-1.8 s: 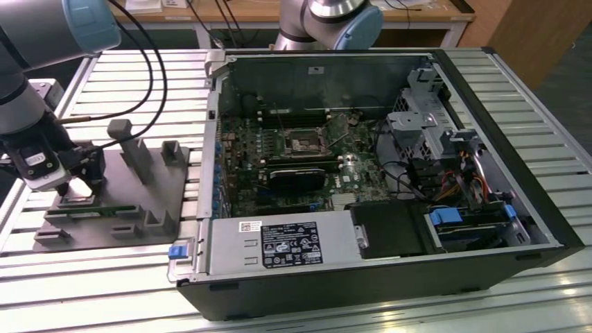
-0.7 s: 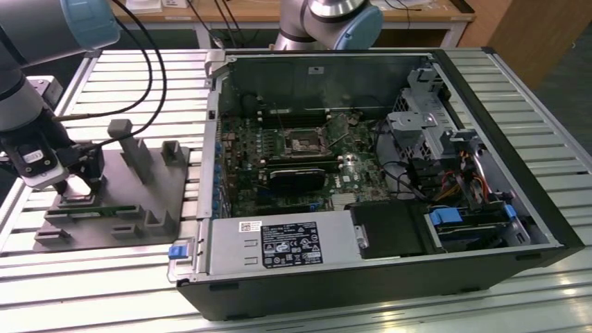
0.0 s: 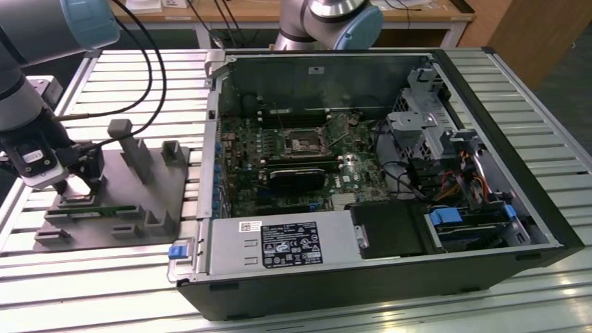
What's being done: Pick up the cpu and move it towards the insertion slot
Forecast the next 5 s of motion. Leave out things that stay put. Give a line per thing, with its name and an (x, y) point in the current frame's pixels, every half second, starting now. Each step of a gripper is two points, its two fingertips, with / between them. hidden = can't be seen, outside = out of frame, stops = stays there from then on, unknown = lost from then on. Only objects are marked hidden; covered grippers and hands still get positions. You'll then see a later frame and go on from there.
silver square CPU: (79, 191) (78, 189) (77, 188) (77, 186) (75, 185) (74, 184) (73, 182) (72, 181) (70, 179) stops
gripper: (102, 194)/(75, 197) (101, 194)/(74, 196) (100, 193)/(73, 195) (100, 192)/(73, 194) (99, 192)/(72, 194) (98, 191)/(71, 193) (98, 190)/(70, 192) (96, 188)/(69, 190) stops

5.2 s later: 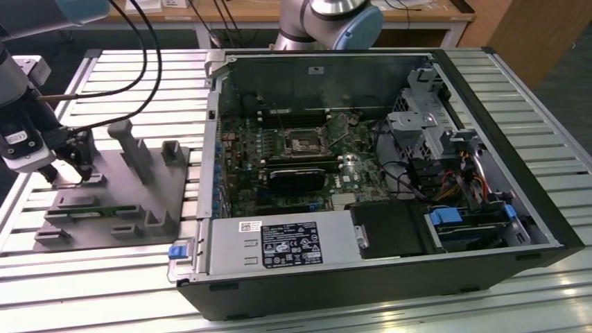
silver square CPU: (68, 176) (66, 174) (65, 173) (64, 171) (63, 170) (61, 168) (60, 166) (59, 164) (58, 162) (57, 160) (55, 158)
gripper: (94, 184)/(66, 186) (93, 183)/(65, 185) (92, 181)/(63, 183) (91, 180)/(62, 182) (90, 178)/(61, 180) (89, 177)/(60, 179) (88, 175)/(59, 177) (86, 173)/(57, 175) (85, 171)/(56, 173) stops

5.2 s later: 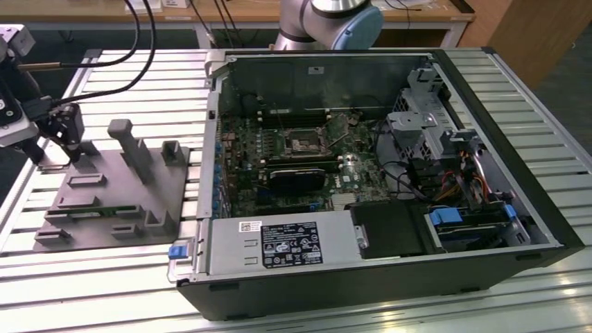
silver square CPU: (55, 157) (54, 155) (53, 153) (51, 152) (49, 149) (47, 146) (45, 144) (44, 141) (42, 139) (40, 137) (39, 135)
gripper: (82, 167)/(53, 169) (81, 165)/(51, 167) (80, 164)/(50, 166) (79, 161)/(49, 163) (77, 159)/(46, 161) (75, 156)/(44, 158) (74, 154)/(43, 156) (73, 152)/(42, 154) (72, 149)/(40, 151) (71, 147)/(39, 149) (70, 145)/(38, 147)

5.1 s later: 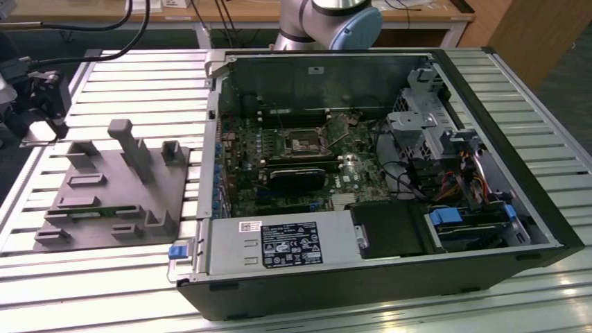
silver square CPU: (39, 134) (38, 132) (36, 129) (34, 125) (32, 122) (30, 118) (27, 115) (25, 112) (23, 109) (20, 105) (18, 102)
gripper: (69, 145)/(38, 147) (68, 143)/(36, 145) (67, 140)/(34, 142) (65, 137)/(32, 138) (63, 134)/(30, 136) (61, 131)/(28, 133) (59, 128)/(26, 130) (57, 125)/(23, 127) (55, 122)/(21, 124) (53, 119)/(18, 121) (51, 117)/(17, 119)

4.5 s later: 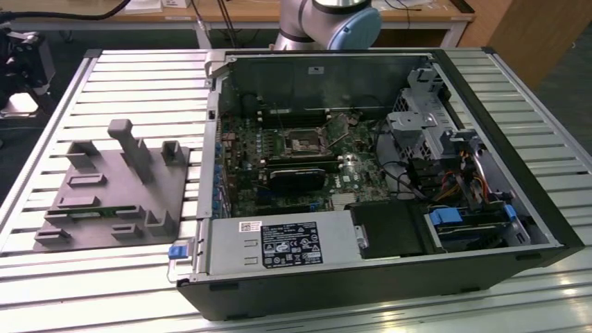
silver square CPU: (20, 105) (18, 102) (15, 98) (13, 94) (13, 91) (13, 87) (14, 83) (17, 80) (25, 80) (34, 80) (43, 80)
gripper: (53, 119)/(18, 121) (51, 117)/(17, 119) (49, 114)/(14, 116) (45, 108)/(9, 110) (38, 100)/(1, 101) (38, 97)/(0, 98) (45, 96)/(7, 98) (51, 96)/(14, 98) (59, 96)/(22, 97) (67, 96)/(31, 97) (75, 95)/(39, 97)

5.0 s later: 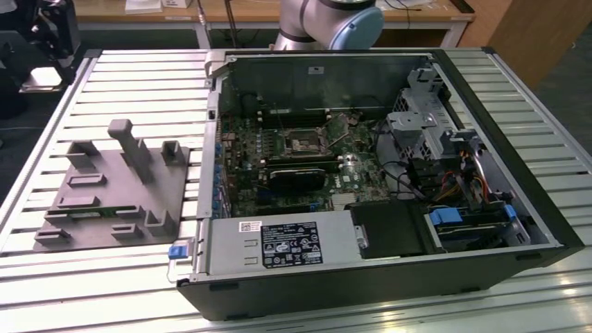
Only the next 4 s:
silver square CPU: (43, 80) (51, 79) (58, 79) (65, 79) (72, 79) (78, 79) (85, 79) (92, 78) (100, 78)
gripper: (75, 95)/(39, 97) (83, 95)/(47, 96) (90, 95)/(54, 96) (96, 94)/(60, 96) (101, 94)/(65, 96) (107, 94)/(71, 95) (114, 94)/(78, 95) (120, 93)/(85, 95) (128, 93)/(93, 95)

